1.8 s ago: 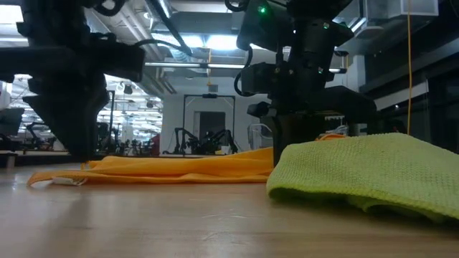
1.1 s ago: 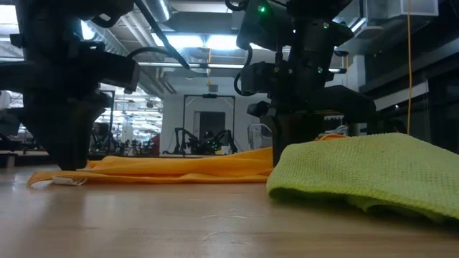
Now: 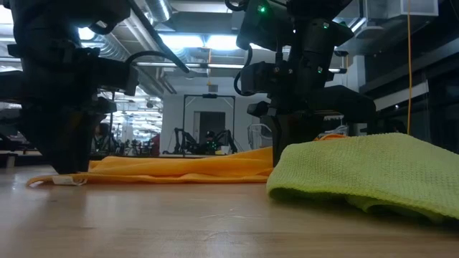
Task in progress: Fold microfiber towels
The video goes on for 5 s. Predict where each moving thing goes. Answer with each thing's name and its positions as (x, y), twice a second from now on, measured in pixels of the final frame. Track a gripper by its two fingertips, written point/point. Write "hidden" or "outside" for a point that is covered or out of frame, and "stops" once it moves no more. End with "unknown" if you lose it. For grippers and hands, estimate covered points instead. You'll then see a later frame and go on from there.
orange microfiber towel: (191, 168) (191, 168) (191, 168) (191, 168) (191, 168) (186, 160) (185, 165) (186, 167) (186, 167) (174, 168) (147, 169)
robot's left gripper: (83, 176)/(73, 180) (85, 169)/(77, 172) (78, 174)/(69, 177) (69, 176)/(65, 177) (75, 163)/(75, 163) (55, 141)/(55, 141) (51, 144)/(51, 144) (56, 146)/(54, 146) (62, 134)/(55, 133) (103, 164)/(101, 165) (12, 181)/(6, 182)
robot's right gripper: (279, 173)/(278, 173) (279, 173)/(279, 173) (279, 173)/(279, 173) (280, 173)/(279, 173) (279, 173)/(278, 173) (272, 157)/(271, 157) (284, 162)/(283, 162) (285, 163)/(283, 162) (305, 148)/(291, 147) (287, 129)/(283, 130) (309, 171)/(306, 170)

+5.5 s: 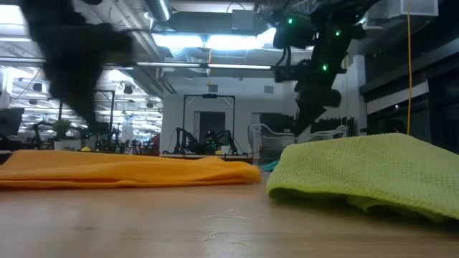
orange microfiber towel: (120, 171) (120, 171) (120, 171) (116, 170) (102, 170) (79, 174) (56, 179) (48, 180) (52, 178) (55, 177) (65, 177)
robot's left gripper: (113, 132)/(117, 129) (175, 162)/(185, 160) (175, 121)/(179, 121) (170, 181)/(170, 181) (144, 178)/(144, 178) (153, 184)/(153, 184) (57, 205)/(57, 205) (1, 152)/(1, 152) outside (16, 170)/(16, 170) (110, 177)/(110, 177)
robot's right gripper: (295, 134)/(295, 132) (285, 121)/(287, 121) (281, 119)/(282, 118) (278, 118)/(280, 117) (278, 117)/(279, 117) (275, 116)/(276, 116) stops

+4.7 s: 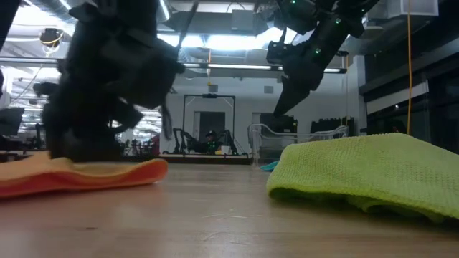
orange microfiber towel: (56, 176) (71, 177) (86, 177) (86, 177) (86, 177) (86, 177) (86, 177) (86, 177) (86, 177) (87, 174) (85, 172)
robot's left gripper: (64, 173)/(64, 173) (129, 177)/(129, 177) (124, 143)/(124, 143) (78, 117)/(78, 117) (63, 159)/(66, 159) (66, 159)/(80, 157) (73, 161)/(86, 160) (76, 164)/(89, 161) (83, 165)/(93, 163) (88, 161)/(88, 161) (78, 142)/(78, 142)

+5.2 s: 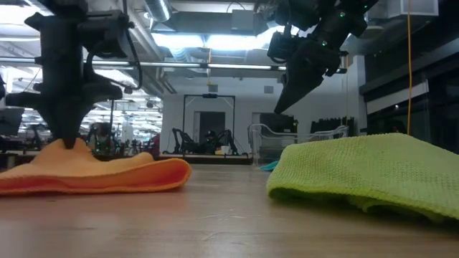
orange microfiber towel: (83, 172) (84, 175) (85, 176) (86, 176) (92, 174) (93, 173) (94, 174) (95, 175) (97, 176) stops
robot's left gripper: (68, 149)/(68, 149) (55, 148)/(66, 149) (124, 120)/(134, 115) (139, 165)/(146, 165) (156, 137)/(163, 139) (145, 121)/(149, 119) (80, 172)/(82, 173) (81, 179)/(84, 181) (37, 184)/(36, 184) (80, 140)/(83, 144) (85, 155)/(89, 160)
robot's right gripper: (277, 112)/(276, 113) (277, 112)/(276, 113) (275, 111)/(274, 112) (276, 111)/(274, 112) (276, 111)/(275, 112) (263, 105)/(262, 107) (189, 114)/(191, 116) (164, 170)/(167, 170) (174, 178)/(176, 178) (159, 152)/(160, 153) (152, 135)/(154, 134)

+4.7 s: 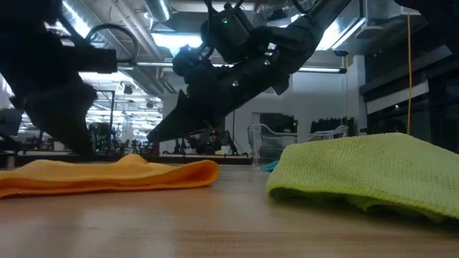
robot's left gripper: (85, 152)/(89, 157) (88, 155)/(92, 160) (80, 158)/(83, 164) (64, 153)/(66, 160) (76, 149)/(79, 156) (53, 169)/(56, 176) (64, 150)/(68, 156) (85, 129)/(89, 133) (91, 128)/(96, 129) (90, 115)/(94, 113) (81, 129)/(79, 128)
robot's right gripper: (150, 138)/(152, 139) (153, 149)/(155, 149) (143, 165)/(145, 164) (151, 164)/(153, 164) (150, 155)/(152, 155) (157, 170)/(159, 170) (162, 166)/(164, 166) (183, 135)/(182, 138) (260, 55)/(258, 60) outside outside

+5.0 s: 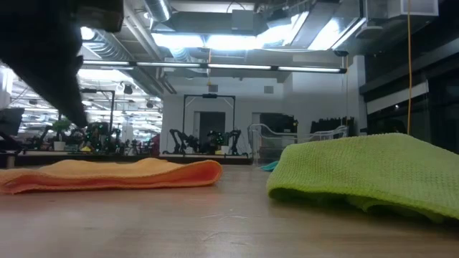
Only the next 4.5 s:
orange microfiber towel: (105, 176) (105, 176) (105, 176) (105, 176) (105, 176) (107, 176) (113, 171) (128, 141) (122, 129) (123, 148)
robot's left gripper: (81, 129)/(79, 128) (46, 128)/(26, 124) (18, 144)/outside (27, 163)/outside (27, 210)/outside (35, 205)/(14, 220) (21, 200)/(21, 200) (35, 77)/(35, 77) (78, 88)/(78, 88) (90, 122)/(90, 122)
robot's right gripper: outside (261, 5)/(249, 27) (225, 106)/(213, 116) (207, 186)/(191, 173) (213, 205)/(200, 193) (216, 207)/(207, 199) (217, 202)/(216, 202) (236, 125)/(236, 125) (190, 88)/(190, 88) (183, 127)/(183, 126)

